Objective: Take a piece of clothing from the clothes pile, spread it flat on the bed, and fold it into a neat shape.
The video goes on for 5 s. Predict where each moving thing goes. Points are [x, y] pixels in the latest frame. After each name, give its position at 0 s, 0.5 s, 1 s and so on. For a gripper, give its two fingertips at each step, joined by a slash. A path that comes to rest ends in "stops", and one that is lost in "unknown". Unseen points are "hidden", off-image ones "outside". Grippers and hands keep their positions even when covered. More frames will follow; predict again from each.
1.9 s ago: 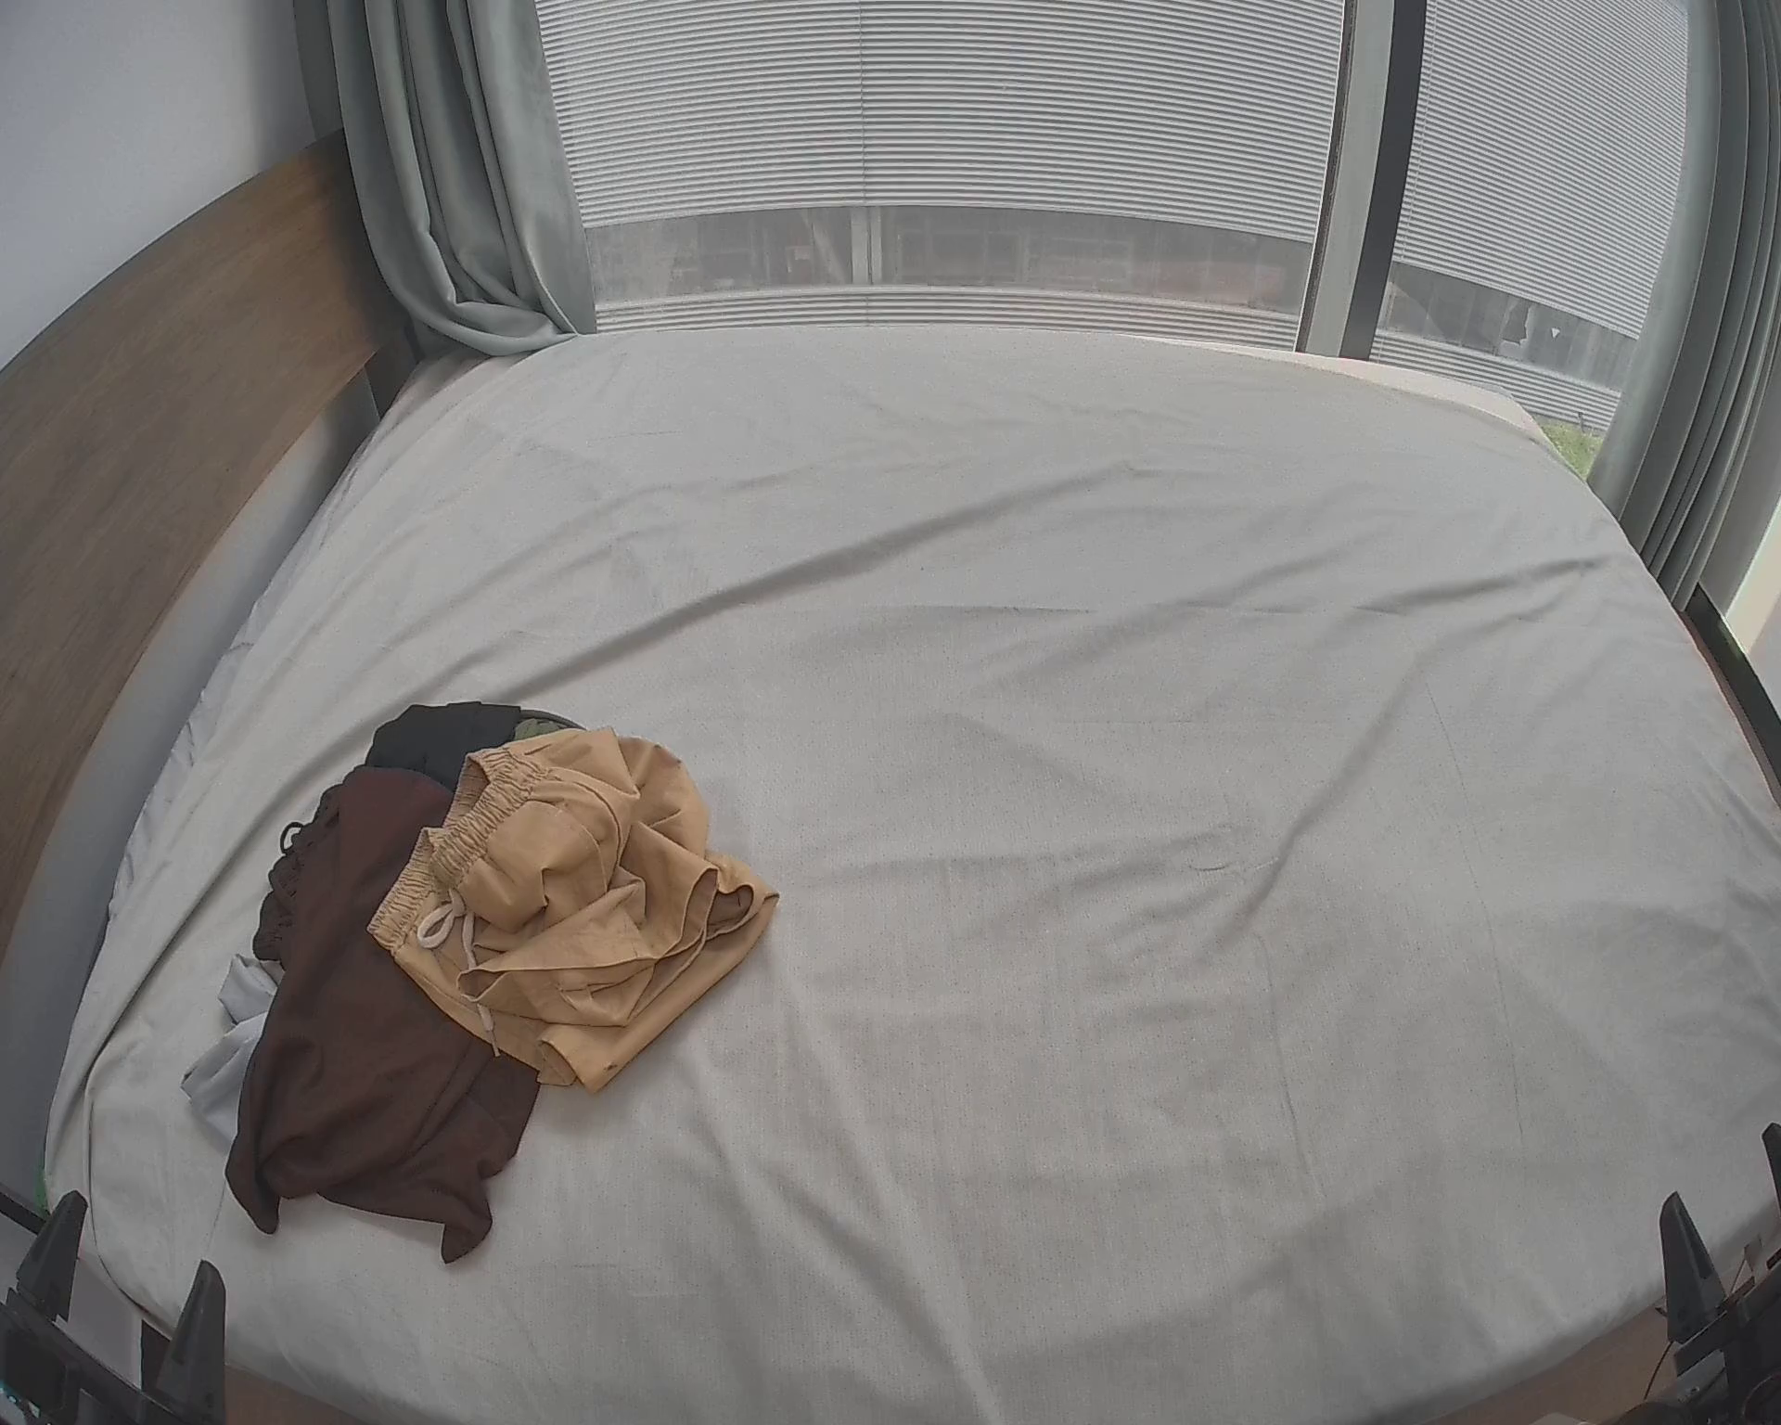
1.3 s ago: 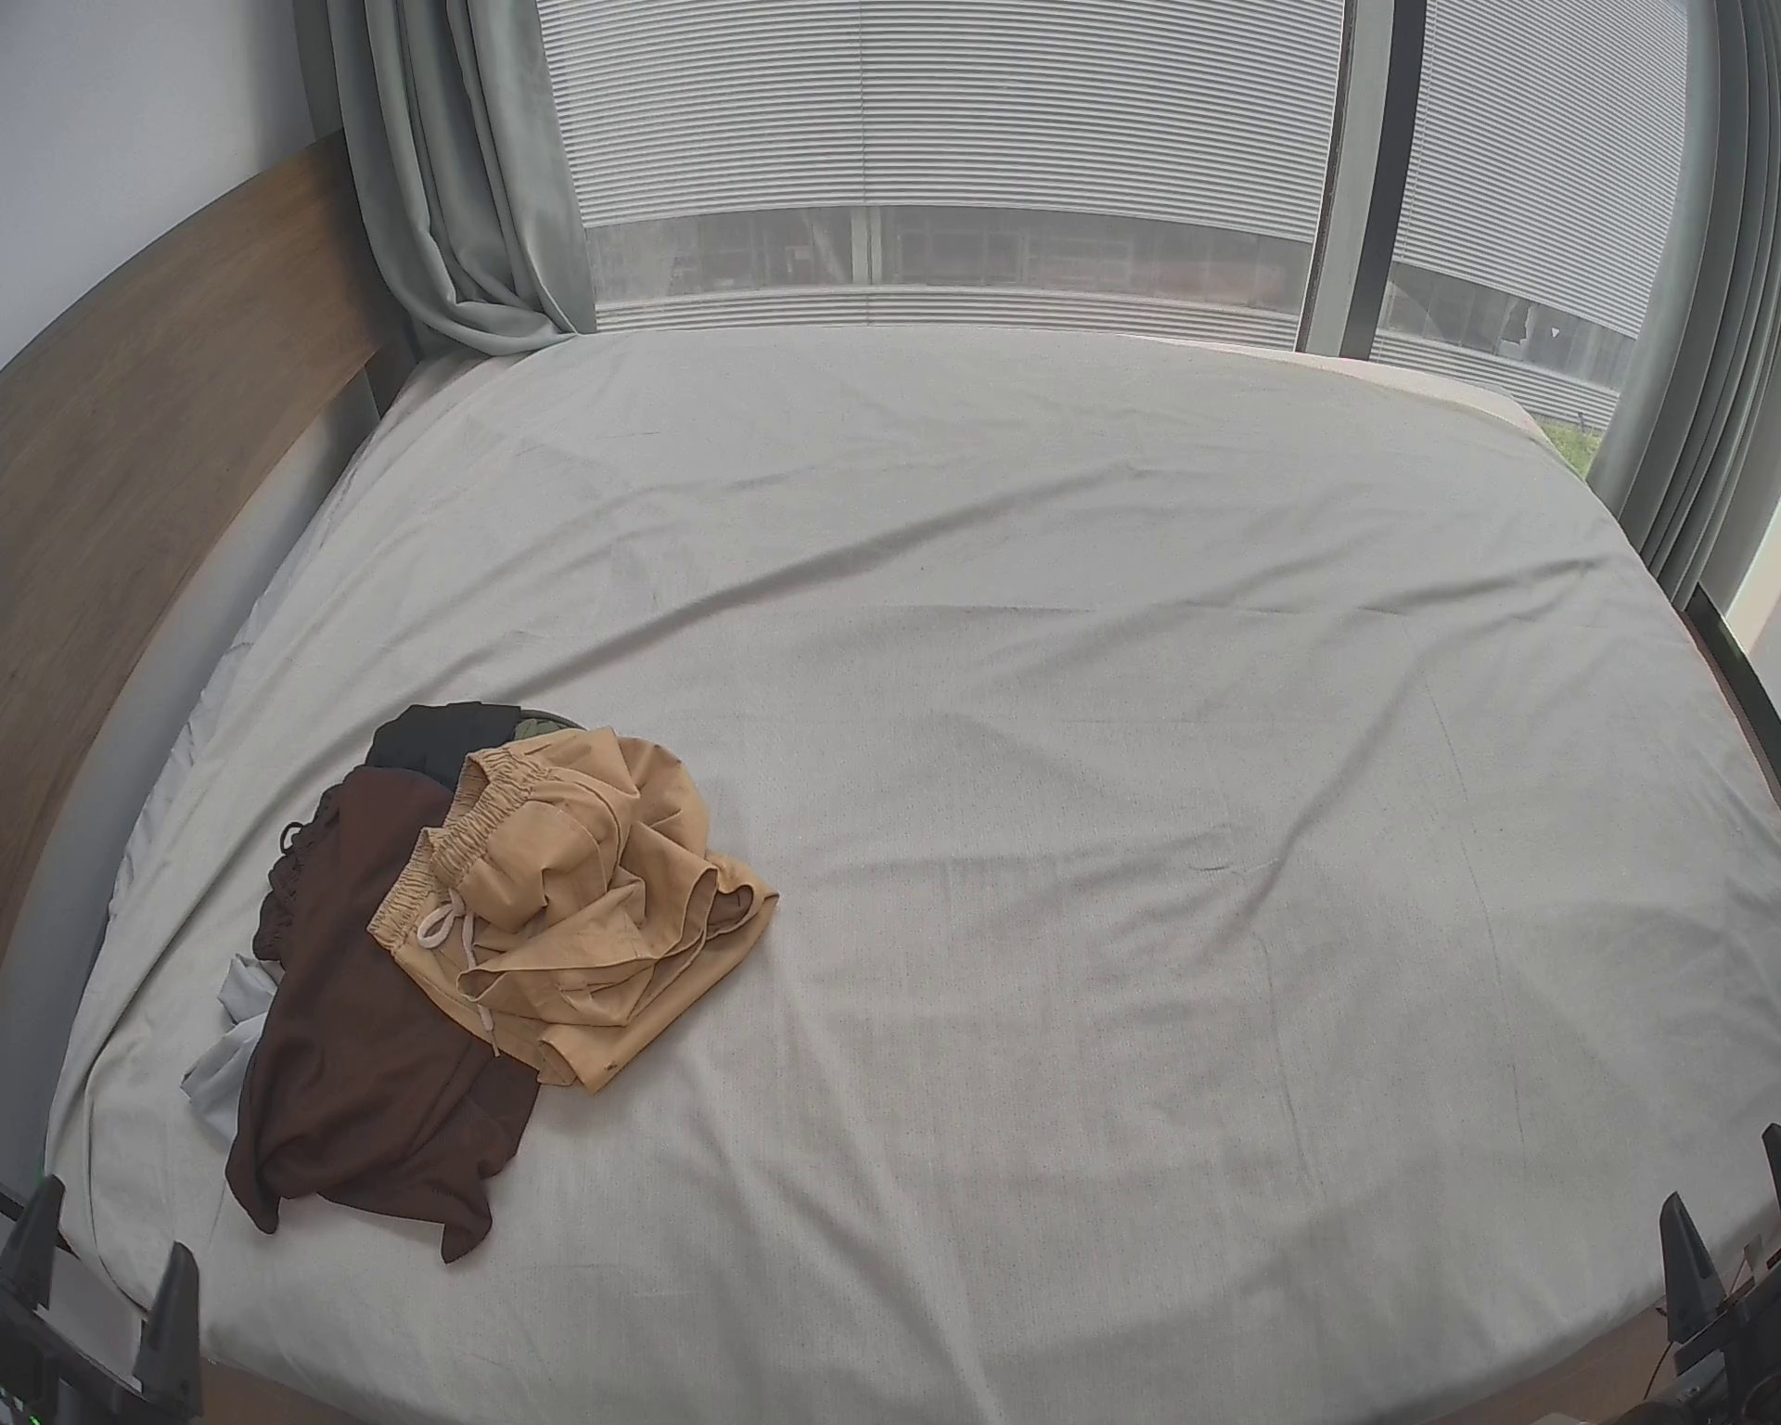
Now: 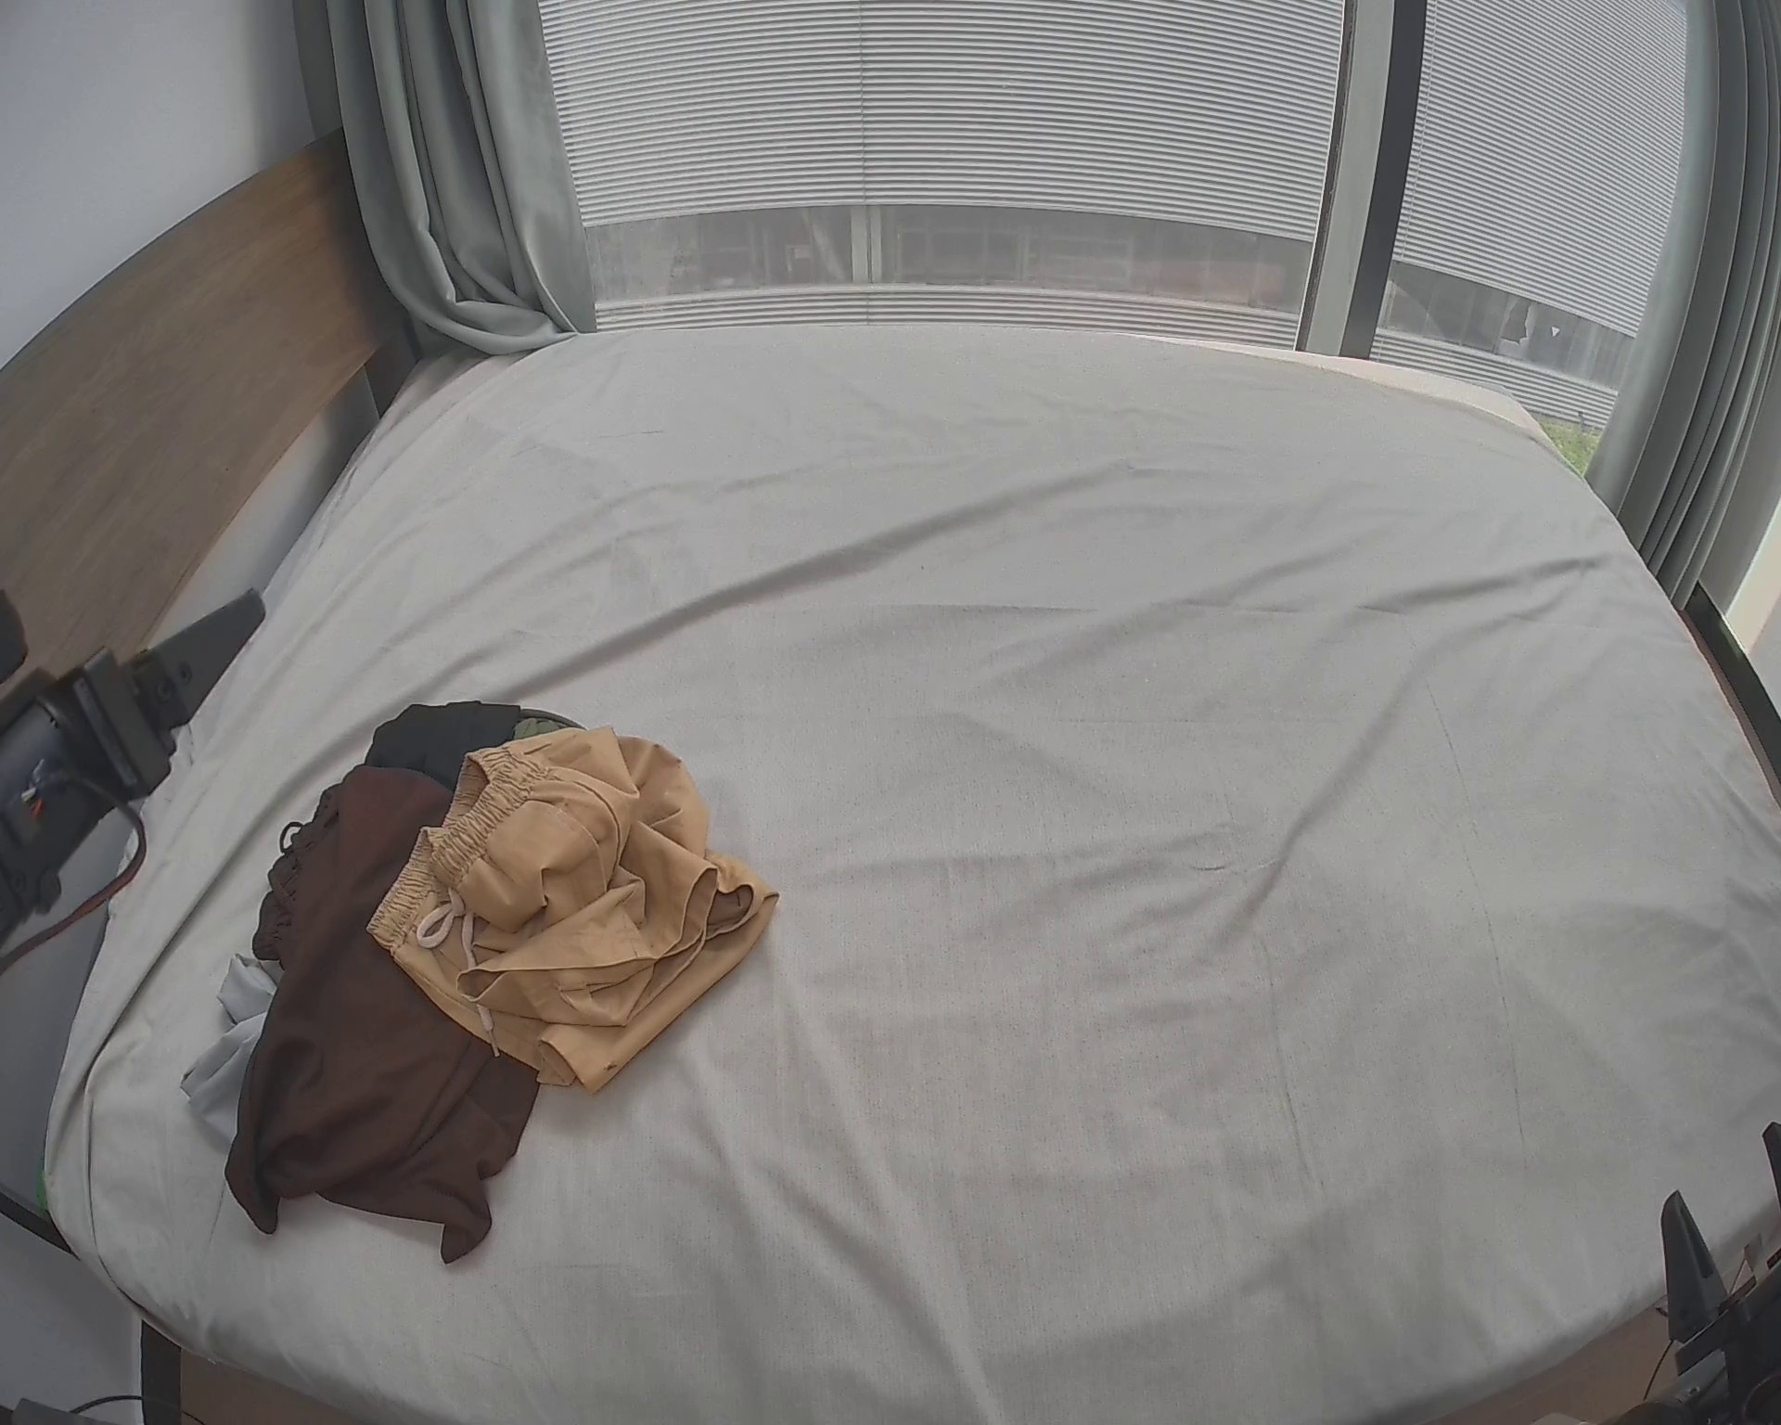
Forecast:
robot's left gripper: [147, 657]/[250, 604] [252, 687]/[360, 641] [295, 682]/[402, 641] [387, 766]/[478, 742] [398, 768]/[474, 741] [444, 771]/[520, 747] [511, 820]/[590, 801] [532, 817]/[602, 799] [551, 807]/[631, 792] [571, 816]/[623, 807] [581, 810]/[586, 809]

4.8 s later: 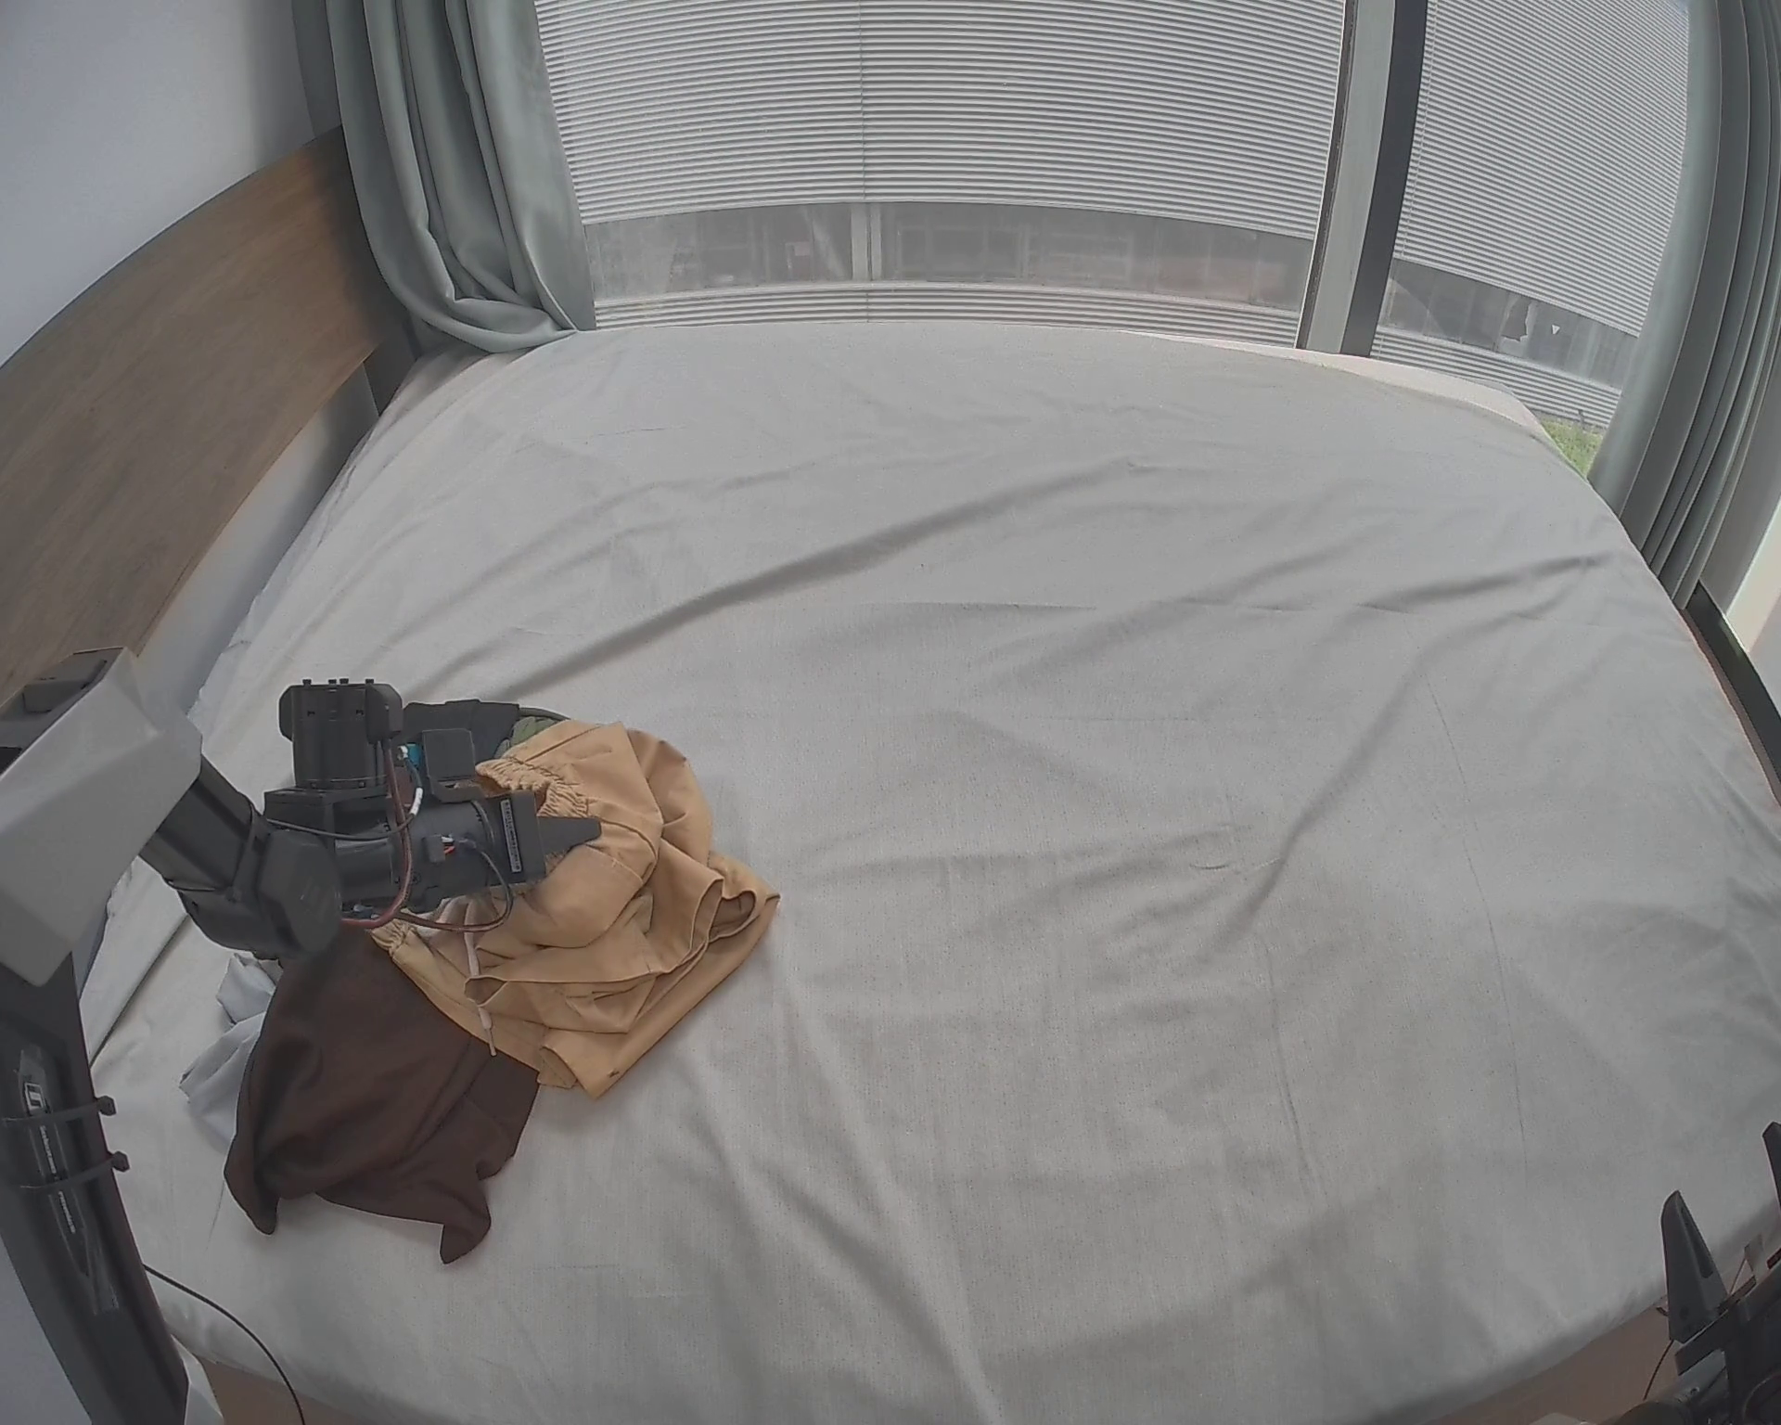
tan drawstring shorts: [573, 899] [571, 894] [569, 889] [571, 881] [595, 857] [658, 837] [746, 849] [801, 871] [860, 877] [939, 850] [1018, 823]
robot's left gripper: [591, 825]/[596, 824] [537, 711]/[541, 708] [494, 670]/[499, 666] [505, 676]/[508, 671] [548, 573]/[548, 564] [613, 501]/[613, 491] [724, 511]/[723, 500] [802, 573]/[803, 564] [886, 552]/[886, 541] [953, 400]/[952, 386] [1091, 357]/[1089, 342]

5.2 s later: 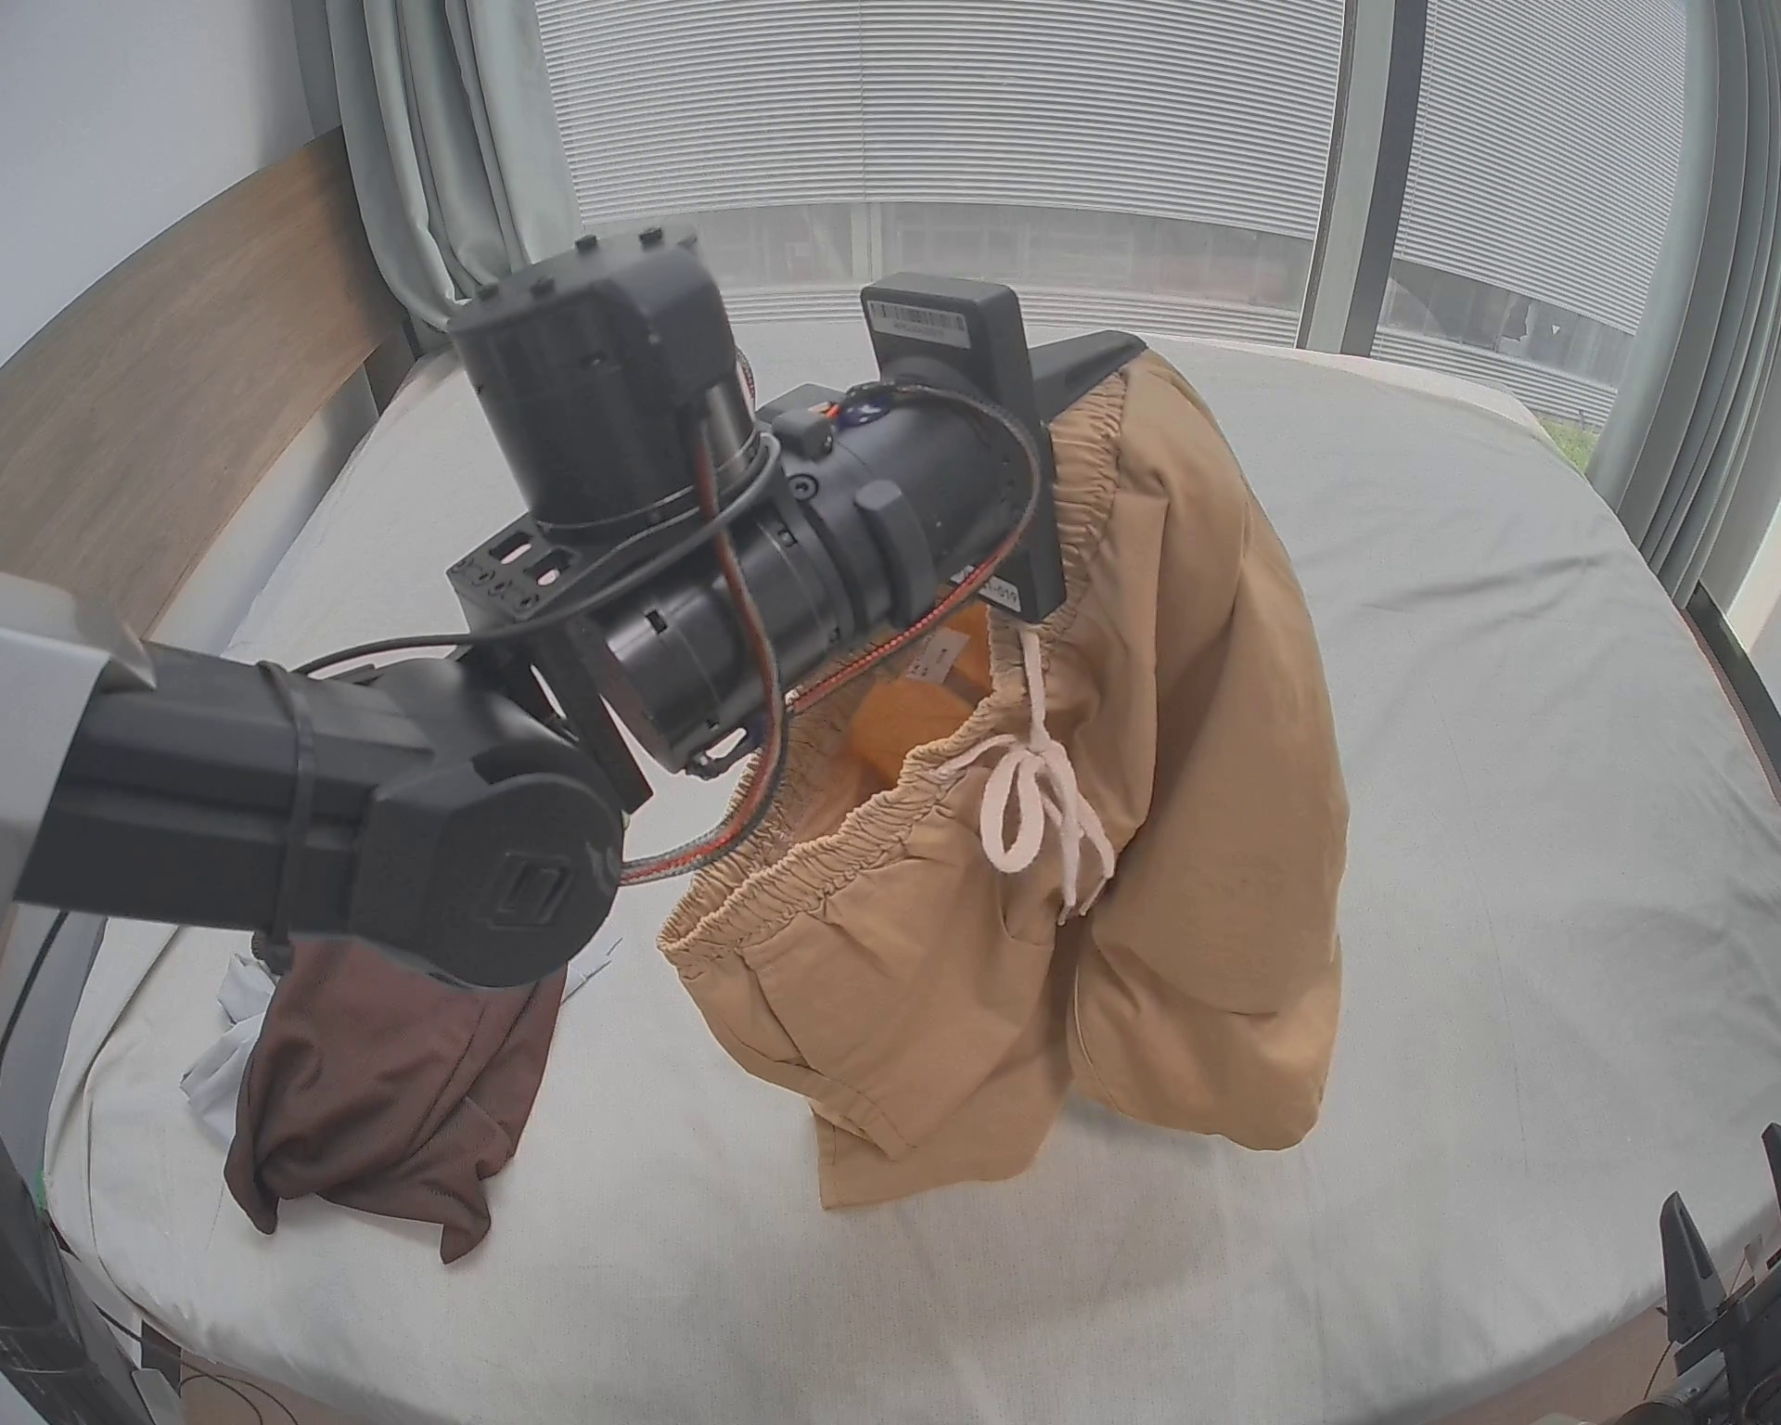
tan drawstring shorts: [1049, 813] [1001, 839] [952, 883] [900, 940] [879, 969] [877, 969] [868, 960] [859, 951] stops
robot's left gripper: [1134, 354]/[1132, 339] [1045, 409]/[1042, 395] [808, 609]/[806, 598] [680, 749]/[681, 745] [656, 820]/[660, 818] [648, 811]/[652, 809] [630, 781]/[633, 779] [622, 754]/[625, 752] stops
robot's right gripper: [1679, 1188]/[1772, 1124] [1679, 1188]/[1772, 1124] [1680, 1187]/[1772, 1124] [1681, 1186]/[1773, 1123] [1681, 1186]/[1773, 1122] [1756, 1128]/outside outside [1585, 701]/[1620, 719] [1365, 835]/[1432, 857] [1256, 902]/[1335, 921] [1196, 943]/[1270, 968]

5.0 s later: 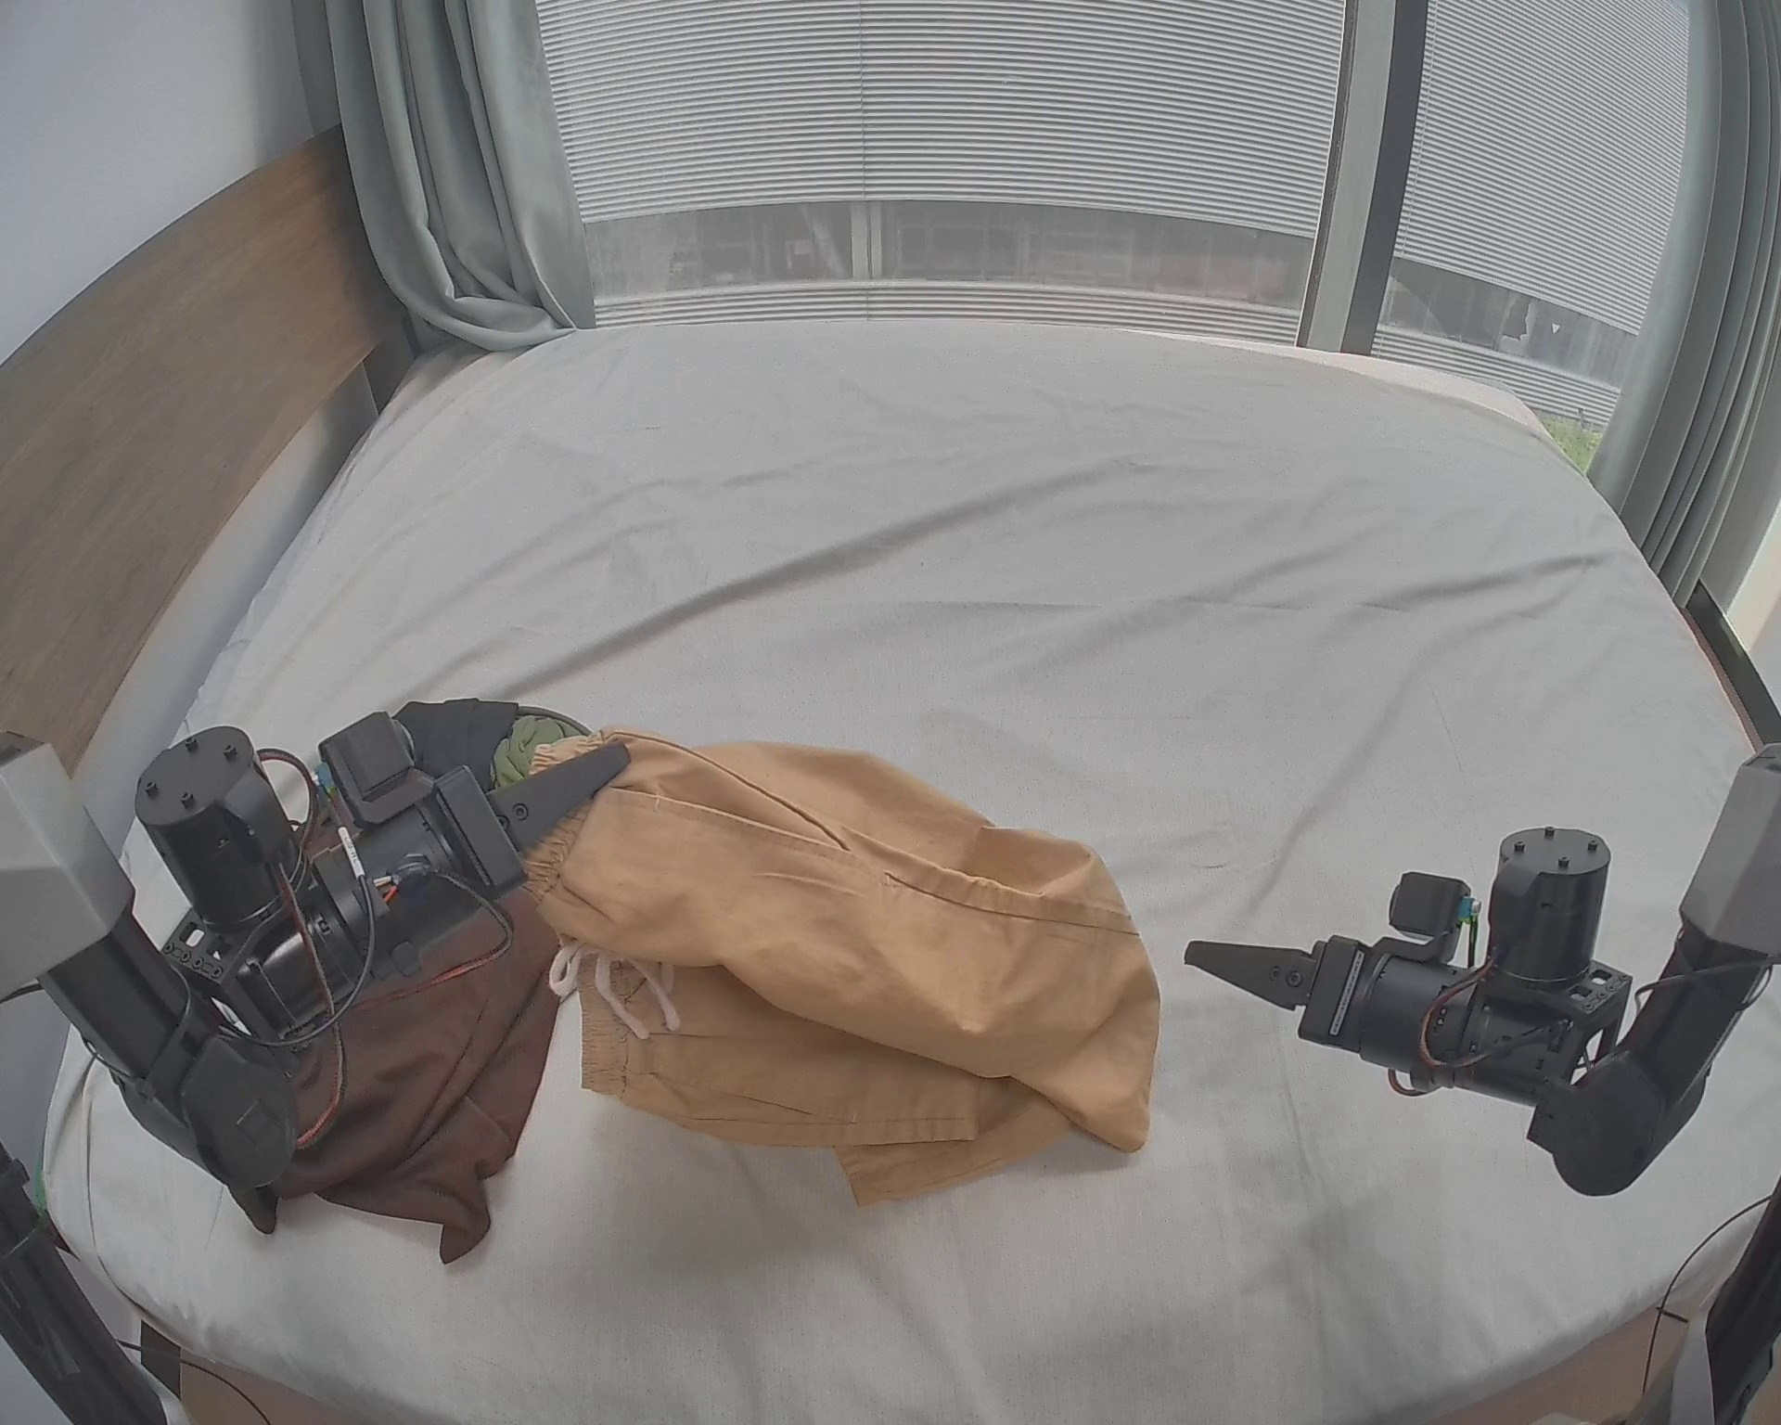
tan drawstring shorts: [854, 952] [854, 952] [854, 952] [854, 952] [861, 959] [874, 973] [876, 995] [869, 1001] [860, 994] stops
robot's left gripper: [615, 752]/[618, 750] [616, 754]/[619, 751] [617, 755]/[620, 753] [622, 754]/[625, 751] [624, 769]/[628, 767] [632, 815]/[636, 812] [623, 791]/[627, 787] [622, 785]/[626, 781] [607, 761]/[611, 758] stops
robot's right gripper: [1196, 943]/[1270, 968] [1161, 1007]/[1233, 1024] [1122, 1048]/[1196, 1063] [1104, 1066]/[1157, 1075] [1157, 1028]/[1161, 1028] [1205, 1001]/[1209, 1000] [1166, 1187]/[1170, 1185] [1128, 1162]/[1206, 1128] [1106, 1119]/[1181, 1106] [1064, 1138]/[1139, 1130] [1060, 1104]/[1133, 1100]

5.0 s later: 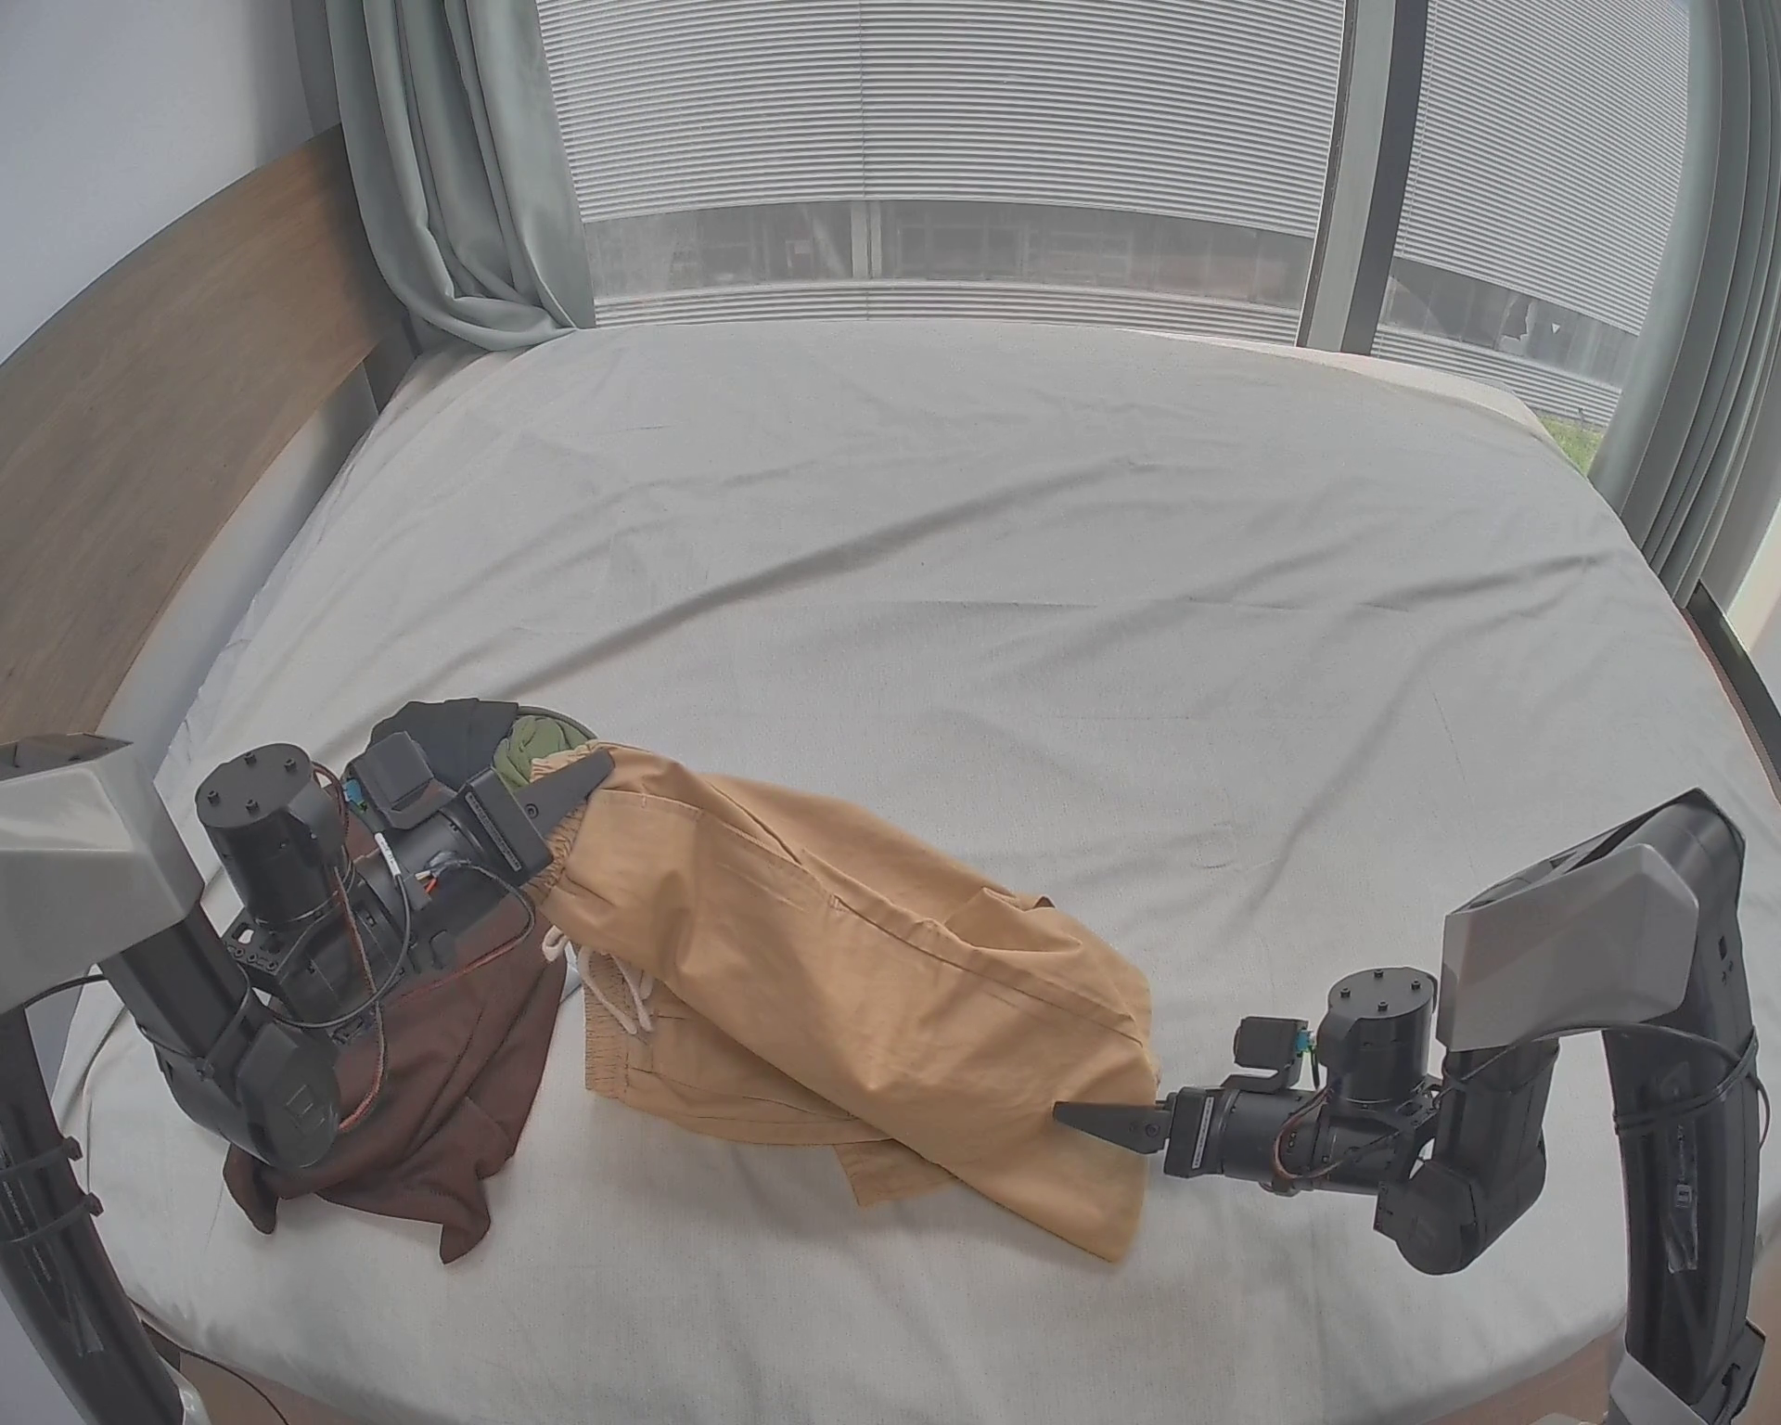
robot's left gripper: [600, 761]/[604, 757] [598, 761]/[603, 758] [598, 761]/[602, 757] [597, 758]/[601, 754] [578, 757]/[582, 754] [572, 762]/[576, 758] [574, 773]/[578, 769] [587, 817]/[592, 814] stops
robot's right gripper: [1060, 1104]/[1133, 1100] [1083, 1052]/[1152, 1054] [1129, 1023]/[1189, 1027] [1137, 1038]/[1188, 1039] [1121, 1054]/[1167, 1051] [1101, 1066]/[1148, 1063] [1163, 1016]/[1165, 1016] [1205, 973]/[1207, 973] [1112, 1022]/[1144, 1021] [1069, 1060]/[1107, 1056] [1045, 1077]/[1085, 1076]

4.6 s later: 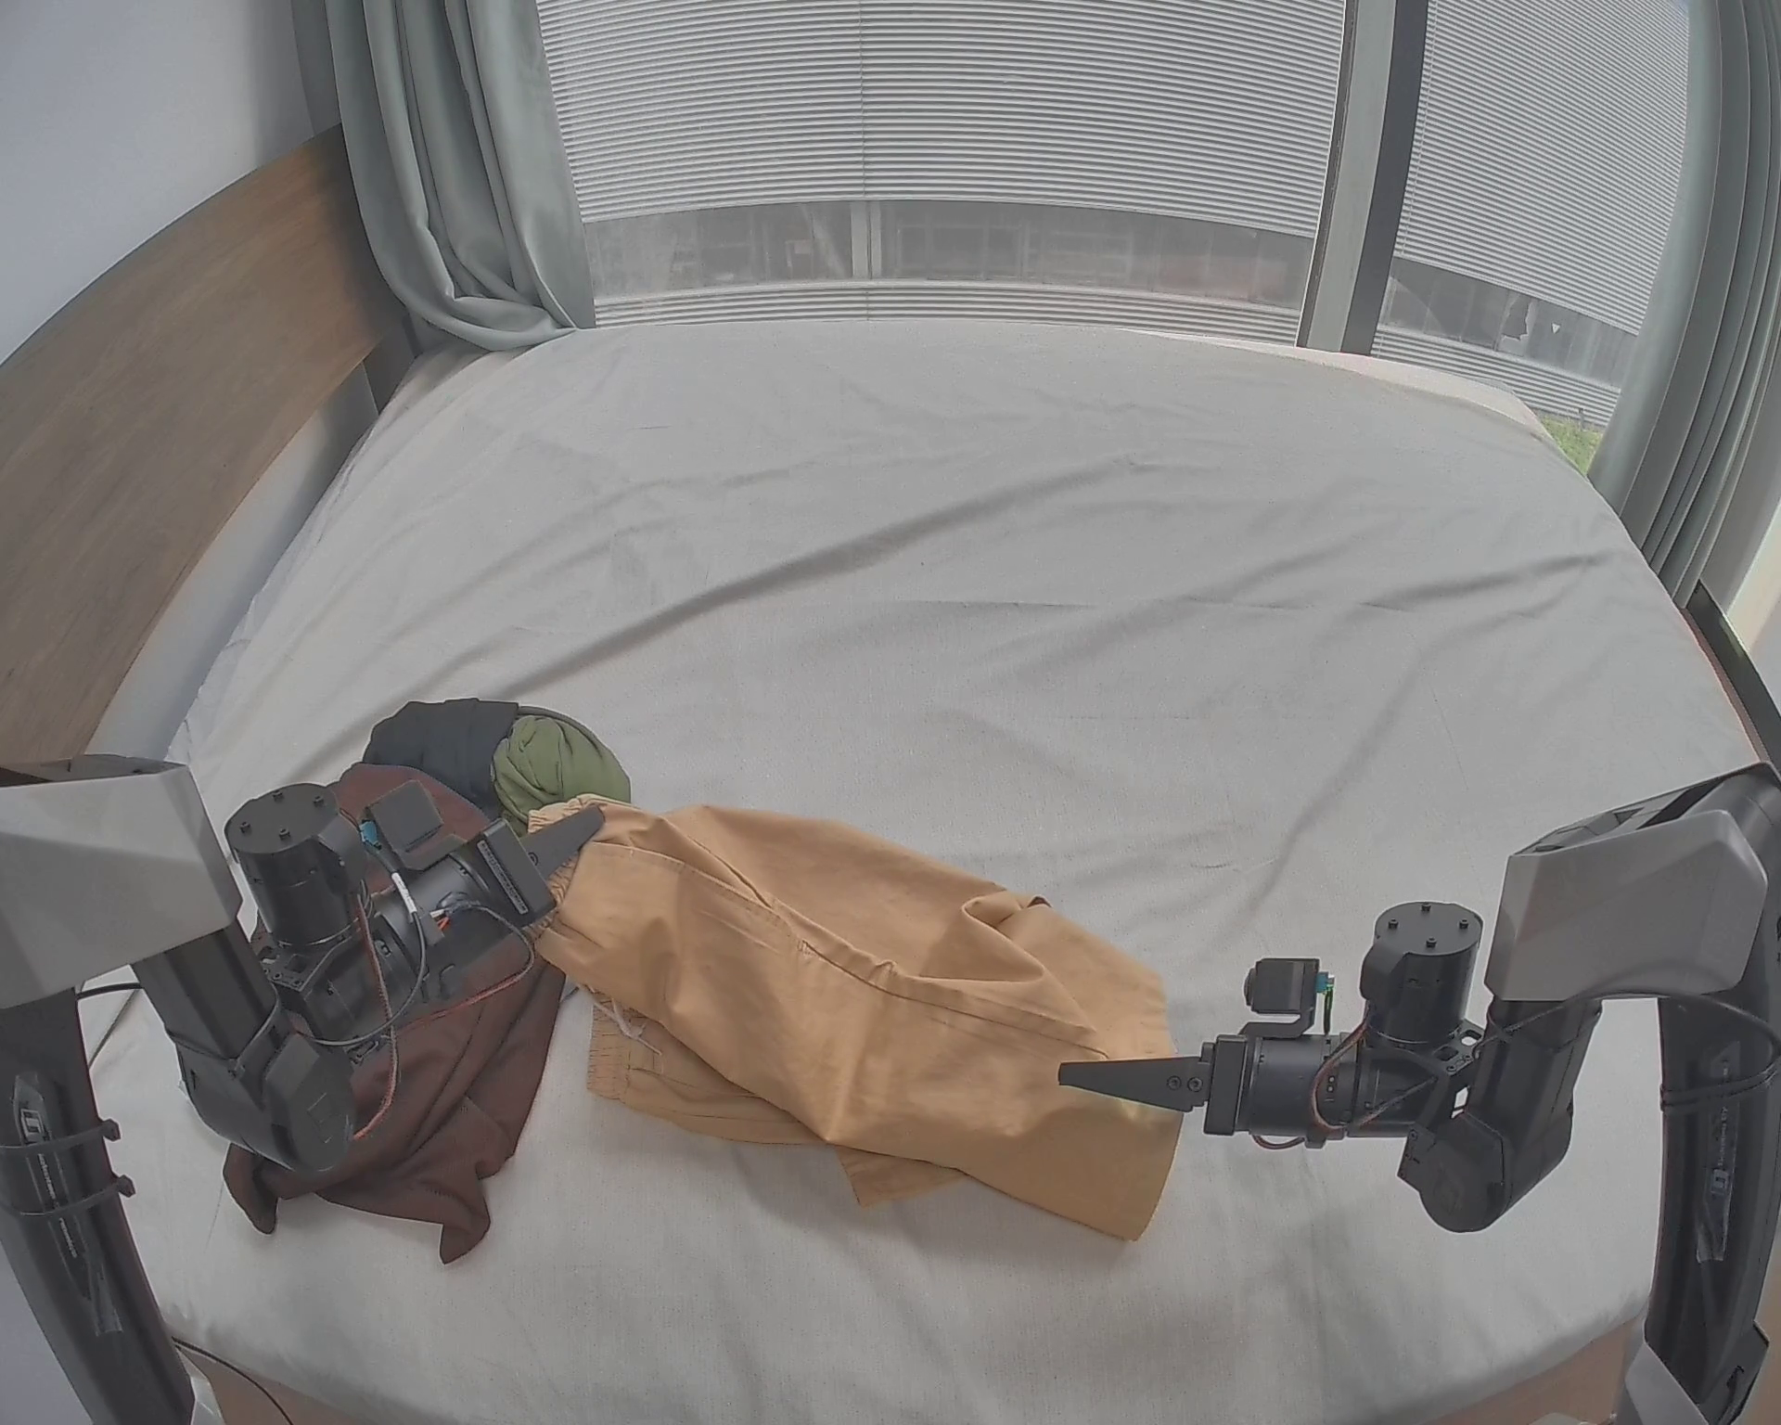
tan drawstring shorts: [854, 1005] [859, 1002] [864, 999] [868, 996] [887, 962] [905, 960] [912, 951] [918, 928] [923, 905] [923, 876] [919, 849]
robot's left gripper: [591, 815]/[596, 813] [590, 813]/[594, 811] [586, 810]/[590, 807] [589, 802]/[594, 800] [623, 734]/[627, 732] [617, 779]/[621, 780] [613, 784]/[617, 785] [580, 744]/[584, 745] [569, 730]/[573, 731] [532, 649]/[536, 648] [519, 599]/[522, 596]
robot's right gripper: [1065, 1065]/[1103, 1062] [1043, 1073]/[1083, 1071] [1060, 1054]/[1087, 1053] [1106, 1025]/[1107, 1025] [1213, 936]/[1214, 937] [1249, 895]/[1250, 895] [1277, 843]/[1277, 844] [1335, 767]/[1335, 768] [1383, 719]/[1382, 720] [1397, 716]/[1397, 717] [1406, 707]/[1406, 708]

